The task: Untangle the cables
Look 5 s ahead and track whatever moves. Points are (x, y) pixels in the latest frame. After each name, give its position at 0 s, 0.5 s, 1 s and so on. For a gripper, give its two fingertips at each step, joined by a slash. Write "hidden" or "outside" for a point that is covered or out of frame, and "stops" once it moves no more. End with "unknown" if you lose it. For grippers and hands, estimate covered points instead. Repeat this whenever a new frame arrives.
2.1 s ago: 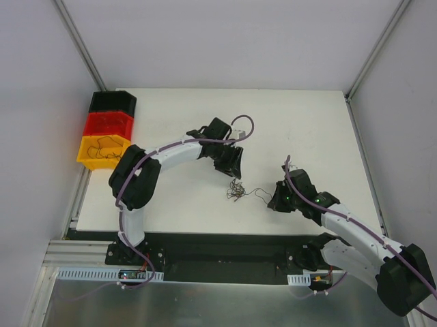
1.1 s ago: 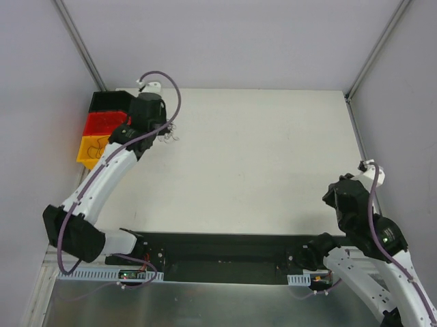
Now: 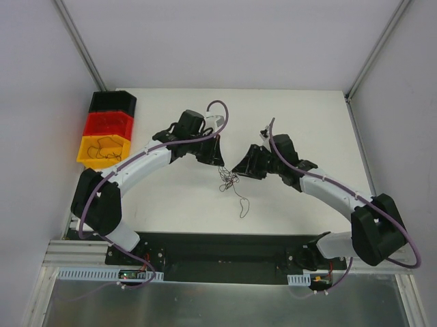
thin brown cable: (227, 178) (226, 178) (228, 177) (216, 162) (209, 156) (191, 151) (173, 149) (142, 153) (124, 171) (199, 145) (189, 173)
thin black cable: (235, 191) (233, 190) (236, 186) (239, 171) (252, 167) (261, 163) (260, 158) (305, 174) (306, 172) (290, 171) (279, 183)
robot's left gripper: (223, 163)/(224, 163) (224, 164)/(224, 164) (223, 163)/(224, 163) (211, 153)/(211, 153) (182, 133)/(183, 134) (164, 134)/(165, 134) (113, 131)/(113, 131) (72, 139)/(72, 139) (77, 126)/(78, 125) (176, 128)/(177, 128) (187, 138)/(188, 138)
robot's right gripper: (233, 170)/(238, 172) (234, 176)/(236, 177) (243, 179)/(243, 179) (317, 175)/(317, 175) (337, 177)/(337, 177) (349, 173)/(349, 173) (371, 179)/(371, 179) (373, 180)/(373, 180) (359, 167)/(359, 167) (322, 152)/(322, 152) (305, 164)/(305, 164)

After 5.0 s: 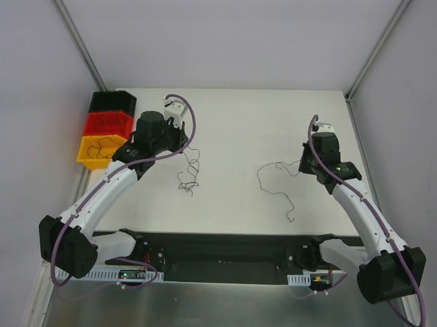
thin brown cable: (189, 173) (191, 174) (193, 175) (193, 174) (192, 173) (178, 156) (142, 117) (105, 144) (110, 149) (115, 151) (115, 151)
thin black cable: (279, 183) (286, 184) (292, 184) stops
robot's left gripper: (187, 138)/(188, 138) (189, 138)/(190, 138) (187, 143)/(189, 144) (190, 163)/(211, 164) (189, 171)/(203, 183) (187, 164)/(188, 165) (143, 119)/(144, 119) (111, 131)/(111, 131) (109, 139)/(109, 139) (97, 148)/(108, 133) (151, 132)/(163, 124)
robot's right gripper: (304, 163)/(304, 163) (294, 163)/(312, 165) (265, 160)/(284, 158) (265, 167)/(283, 163) (266, 163)/(285, 159) (263, 166)/(282, 162) (258, 167)/(276, 164) (258, 167)/(276, 165) (258, 169)/(275, 166) (264, 162)/(284, 161) (282, 173)/(303, 177)

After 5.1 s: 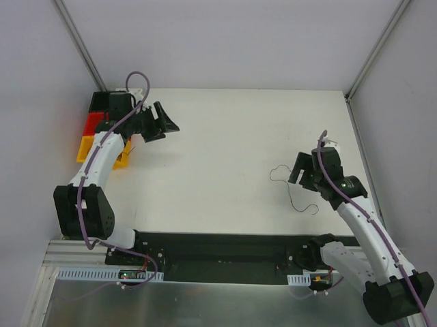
thin black cable: (292, 184) (292, 184) (291, 184) (288, 191) (286, 195) (281, 195) (267, 187) (247, 172) (240, 164) (233, 158) (238, 164)
robot's left gripper: (166, 134)/(179, 128) (190, 141)/(202, 138) (196, 144)/(206, 141) (197, 143)/(207, 141) (198, 144)/(208, 141) (198, 146)/(208, 142) (206, 148)/(214, 146) (227, 160)/(234, 165) (231, 166)/(237, 171) (232, 171)/(232, 172) (236, 178)/(236, 178)
robot's right gripper: (292, 176)/(314, 183) (304, 180)/(323, 190) (292, 157)/(309, 166) (273, 184)/(289, 191) (267, 195)/(285, 195) (269, 196)/(279, 194) (263, 184)/(263, 184) (247, 164)/(247, 164) (233, 156)/(233, 156) (243, 156)/(246, 161) (248, 172)/(261, 159)

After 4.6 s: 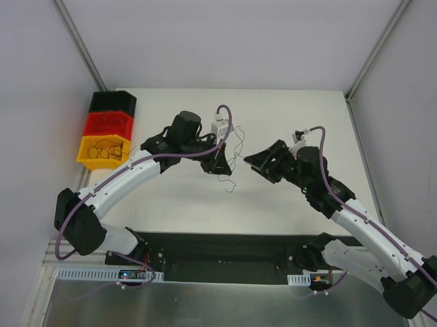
thin black cable: (233, 157) (239, 165) (235, 176) (230, 176) (222, 181) (234, 170) (236, 162) (238, 163) (237, 180) (235, 188) (234, 189)
robot's left gripper: (232, 172)/(232, 172) (236, 179)/(236, 179) (238, 183)/(238, 183) (237, 177)/(237, 178) (234, 173)/(235, 177) (223, 164)/(227, 181) (234, 176)/(241, 190) (235, 175)/(237, 178) (222, 168)/(230, 192) (240, 172)/(246, 184) (250, 179)/(250, 179)
robot's right gripper: (245, 159)/(252, 166) (246, 172)/(258, 156) (231, 180)/(237, 161) (223, 192)/(231, 177) (226, 186)/(226, 186) (231, 178)/(231, 178) (229, 168)/(229, 168) (233, 168)/(233, 168) (237, 187)/(237, 187) (236, 199)/(236, 199) (236, 201)/(236, 201)

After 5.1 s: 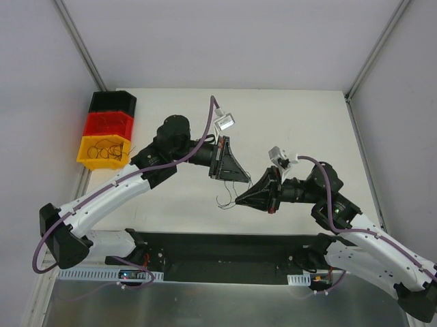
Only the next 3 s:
thin black cable: (234, 189) (209, 151) (147, 110) (121, 93) hidden hidden hidden
robot's left gripper: (250, 178)/(250, 179) (215, 141)/(216, 141) (141, 93)/(142, 93) (113, 87)/(113, 87) (108, 94)/(109, 94) (101, 98)/(106, 88) (110, 96)/(117, 81)
robot's right gripper: (236, 200)/(236, 200) (263, 178)/(283, 169) (273, 178)/(296, 176) (275, 174)/(299, 172) (276, 172)/(300, 172) (275, 172)/(299, 171) (278, 176)/(301, 175)

